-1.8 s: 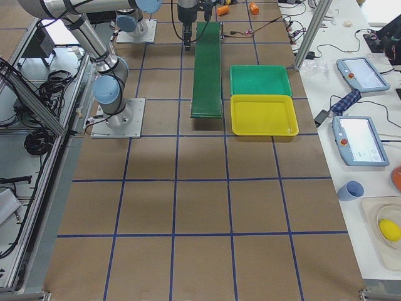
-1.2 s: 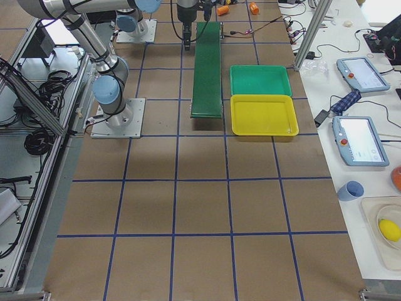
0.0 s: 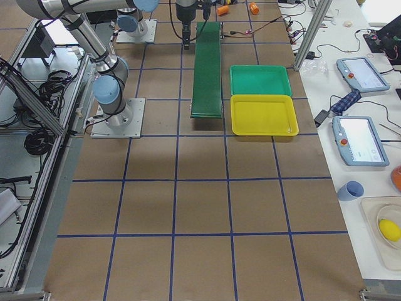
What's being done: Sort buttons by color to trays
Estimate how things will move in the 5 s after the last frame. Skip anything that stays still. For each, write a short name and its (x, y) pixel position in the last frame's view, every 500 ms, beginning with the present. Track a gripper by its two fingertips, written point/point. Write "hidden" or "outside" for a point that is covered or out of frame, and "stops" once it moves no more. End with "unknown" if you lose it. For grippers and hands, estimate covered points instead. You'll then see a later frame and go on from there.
plain orange cylinder: (222, 10) (222, 10) (222, 10) (221, 10) (220, 10) (219, 10) hidden hidden (206, 24) (206, 28) (210, 30)
robot's left gripper: outside outside outside (222, 3)/(227, 9) (221, 8)/(226, 14) (218, 11)/(222, 14) (210, 5)/(215, 8) (205, 16)/(211, 19) (203, 22)/(210, 26) (206, 17)/(218, 23) (223, 1)/(231, 7)

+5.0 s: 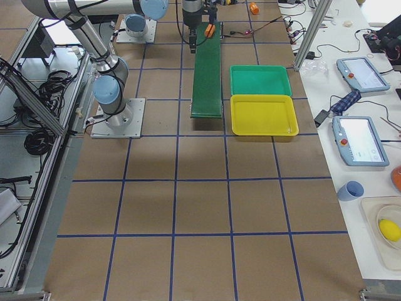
plain orange cylinder: (210, 30) (210, 32) (210, 34) (210, 36) (210, 38) (210, 39) (209, 41) (209, 43) (209, 45) (209, 47) (209, 48)
orange cylinder with white print: (254, 8) (254, 8) (254, 8) (254, 8) (252, 7) (247, 6) (242, 4) (231, 9) (218, 16) hidden hidden
robot's left gripper: (224, 0)/(232, 6) outside/(241, 0) (249, 1)/(243, 5) (255, 3)/(247, 7) (257, 7)/(249, 10) (256, 10)/(250, 13) (247, 8)/(242, 9) (233, 9)/(227, 10) (220, 15)/(214, 17) (212, 21)/(206, 23) (213, 22)/(204, 26)

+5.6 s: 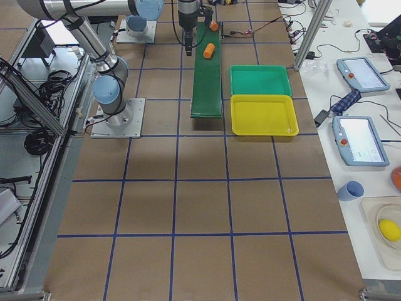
plain orange cylinder: (209, 51) (209, 53) (209, 54) (209, 56) (209, 58) (209, 60) (208, 63) (208, 65) (208, 67) (208, 69) (208, 71)
orange cylinder with white print: (212, 25) (210, 27) (207, 30) (205, 32) (206, 33) (207, 35) (207, 37) (207, 38) (207, 40) (207, 42) (207, 44)
robot's left gripper: (218, 5)/(210, 10) outside outside outside outside outside outside outside/(225, 0) outside/(227, 1) outside outside

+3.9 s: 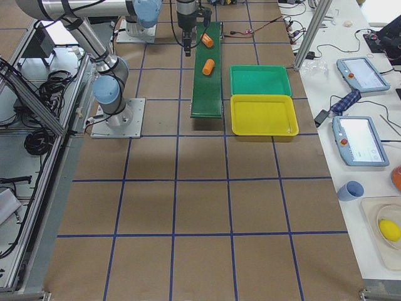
plain orange cylinder: (208, 66) (208, 69) (208, 71) (208, 73) (208, 75) (208, 78) (208, 80) (208, 83) (207, 85) (207, 88) (207, 90)
orange cylinder with white print: (207, 40) (207, 42) (207, 44) (207, 46) (206, 47) (206, 49) (206, 52) (207, 53) (207, 55) (208, 57) (208, 59)
yellow push button: hidden hidden hidden hidden (221, 7) (216, 13) (211, 20) (210, 25) (210, 30) (211, 34) (211, 37)
robot's left gripper: outside/(227, 1) outside outside (220, 3)/(217, 4) (221, 10)/(216, 12) (212, 16)/(207, 17) (211, 22)/(205, 24) (213, 23)/(203, 27) (217, 15)/(207, 21) outside outside

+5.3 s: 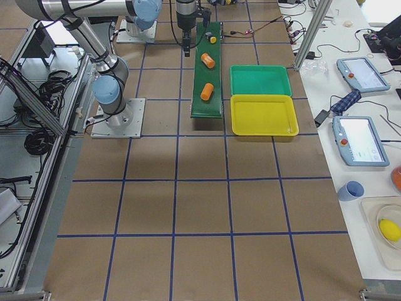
plain orange cylinder: (207, 92) (207, 94) (207, 96) (207, 99) (206, 101) (206, 104) (206, 106) (206, 109) (206, 113) (205, 121) (199, 132)
orange cylinder with white print: (208, 61) (208, 63) (208, 65) (207, 66) (207, 68) (207, 71) (207, 73) (207, 75) (207, 77) (207, 79) (207, 81)
yellow push button: (211, 38) (211, 40) (211, 41) (211, 43) (211, 45) (211, 47) (211, 49) (211, 50) (211, 52) (211, 54) (211, 55)
yellow push button: hidden hidden hidden hidden hidden (204, 17) (204, 22) (205, 28) (205, 30) stops
robot's left gripper: outside outside/(235, 6) (233, 2)/(235, 6) outside/(234, 2) (224, 2)/(225, 4) (212, 17)/(213, 20) (208, 24)/(209, 28) (214, 12)/(217, 19) outside/(222, 1) outside outside/(225, 2)

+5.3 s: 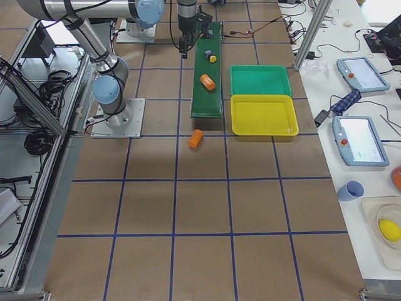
orange cylinder with white print: (207, 82) (207, 84) (207, 86) (207, 88) (207, 91) (207, 93) (207, 96) (207, 98) (207, 101) (207, 103) (207, 106)
yellow push button: (211, 56) (211, 58) (211, 60) (211, 62) (211, 64) (211, 67) (211, 69) (213, 69) (215, 70) (222, 76) (238, 95)
robot's left gripper: outside/(226, 2) outside/(227, 3) outside/(227, 3) outside/(227, 4) outside/(227, 4) outside/(228, 2) outside/(225, 4) (224, 5)/(222, 8) (224, 2)/(223, 3) (224, 2)/(224, 4) (212, 16)/(213, 18)
robot's right gripper: (191, 47)/(185, 59) (195, 48)/(186, 59) (208, 57)/(195, 65) (216, 57)/(202, 65) (221, 55)/(208, 63) (220, 57)/(207, 64) (217, 62)/(205, 68) (215, 68)/(204, 73) (213, 71)/(207, 73) (223, 73)/(216, 75) (239, 92)/(233, 95)

